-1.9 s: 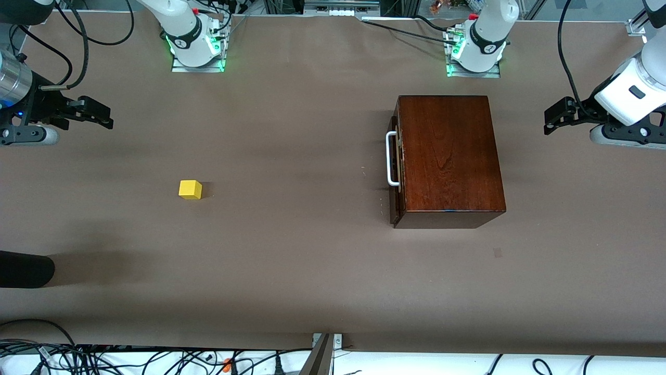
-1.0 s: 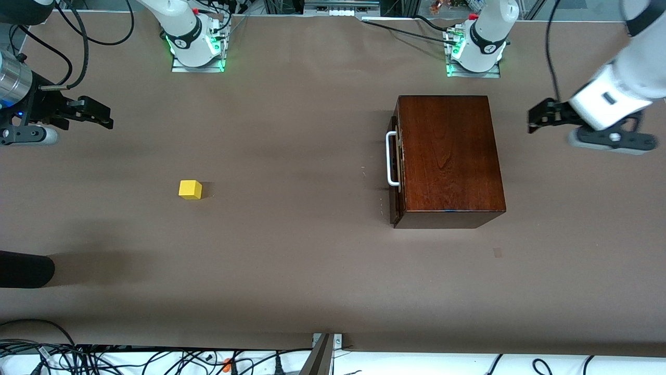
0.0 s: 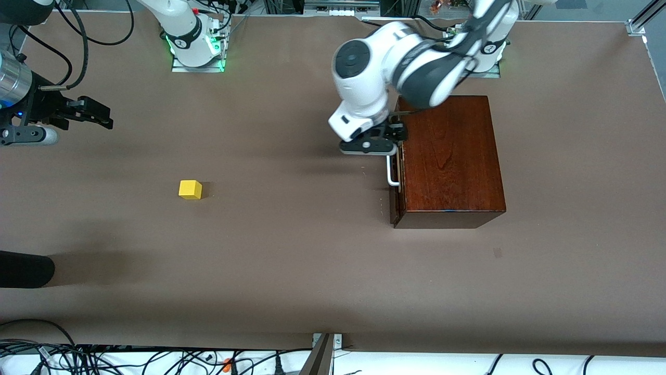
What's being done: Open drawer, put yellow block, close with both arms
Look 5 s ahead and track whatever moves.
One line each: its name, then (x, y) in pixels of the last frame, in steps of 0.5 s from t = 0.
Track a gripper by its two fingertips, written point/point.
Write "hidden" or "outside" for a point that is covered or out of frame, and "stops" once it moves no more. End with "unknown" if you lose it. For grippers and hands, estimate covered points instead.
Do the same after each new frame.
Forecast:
wooden drawer with white handle: (439, 160) (439, 160) (439, 160) (438, 160) (429, 160) (421, 160) (412, 160) stops
robot's left gripper: (363, 143)/(395, 143) (369, 157)/(398, 156) (364, 162)/(393, 161) (361, 163)/(390, 162) (347, 159)/(375, 159) (340, 159)/(368, 158) (332, 158)/(360, 158) (324, 155)/(353, 155) (359, 150)/(394, 151) (452, 160)/(495, 161) (531, 158)/(576, 163)
robot's right gripper: (69, 126)/(110, 125) (69, 126)/(110, 125) (69, 126)/(110, 125) (69, 126)/(110, 125) (69, 126)/(110, 125) (69, 126)/(110, 125) (69, 126)/(110, 125) (69, 126)/(109, 125) (67, 126)/(108, 126) (93, 143)/(130, 142) (139, 172)/(172, 169)

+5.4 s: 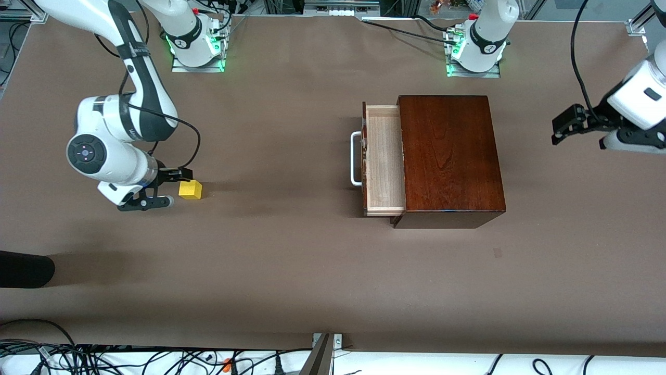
yellow block: (190, 190) (190, 190) (189, 190) (195, 194) (223, 194) (272, 173) (331, 144) (367, 132) (381, 135) (386, 140) (383, 143)
robot's left gripper: (555, 141)/(599, 145) (553, 130)/(595, 133) (562, 126)/(604, 127) (561, 126)/(603, 128) (560, 128)/(601, 129) (558, 130)/(599, 131) stops
robot's right gripper: (156, 182)/(186, 179) (169, 182)/(197, 181) (175, 186)/(198, 185) (181, 191)/(197, 189) (203, 198)/(218, 188) (258, 181)/(267, 165) (326, 147)/(329, 130) (361, 141)/(361, 124) (377, 142)/(378, 125) (380, 148)/(380, 132) (377, 151)/(377, 136)

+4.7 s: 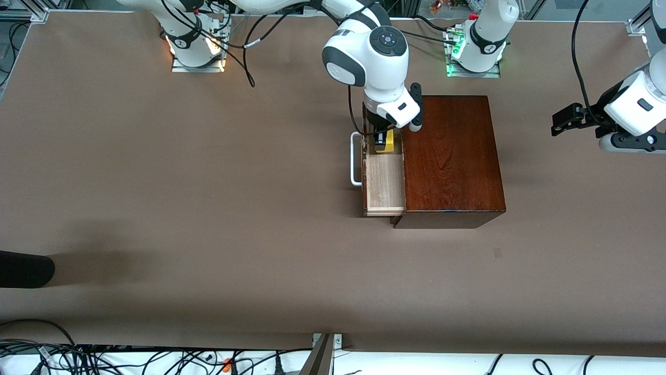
robot's left gripper: (554, 132)/(595, 133) (547, 133)/(588, 136) (533, 139)/(573, 143) (534, 139)/(575, 143) (534, 139)/(575, 143) (505, 132)/(544, 145) (427, 124)/(452, 151) (352, 127)/(359, 161) (331, 117)/(328, 148) (346, 137)/(341, 165) (352, 141)/(348, 170)
robot's right gripper: (379, 149)/(379, 134) (376, 153)/(376, 137) (373, 154)/(373, 139) (373, 154)/(373, 139) (371, 154)/(372, 127) (340, 151)/(348, 120) (212, 197)/(241, 165) (111, 192)/(148, 167) (94, 138)/(134, 130) (77, 122)/(117, 118) (67, 121)/(109, 119)

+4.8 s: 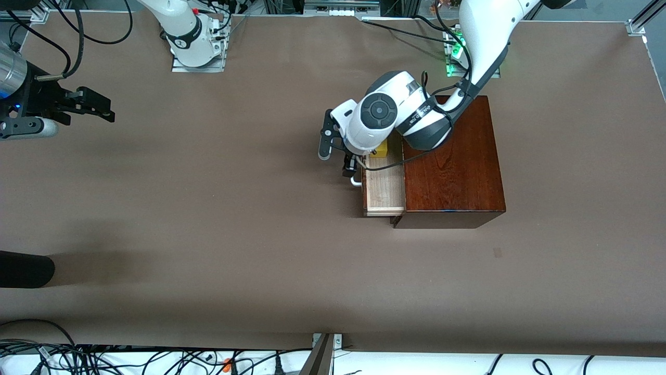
wooden drawer with white handle: (407, 160) (412, 160) (418, 160) (432, 160) (438, 160) stops
robot's left gripper: (350, 140)/(346, 169) (356, 142)/(352, 170) (363, 142)/(359, 170) (378, 141)/(375, 171) (388, 143)/(385, 173) (390, 136)/(389, 167) (414, 119)/(431, 152) (465, 131)/(494, 158) (493, 141)/(528, 162) (549, 146)/(594, 148) (563, 143)/(605, 143)
robot's right gripper: (71, 121)/(112, 118) (64, 122)/(106, 120) (62, 129)/(104, 127) (62, 133)/(104, 131) stops

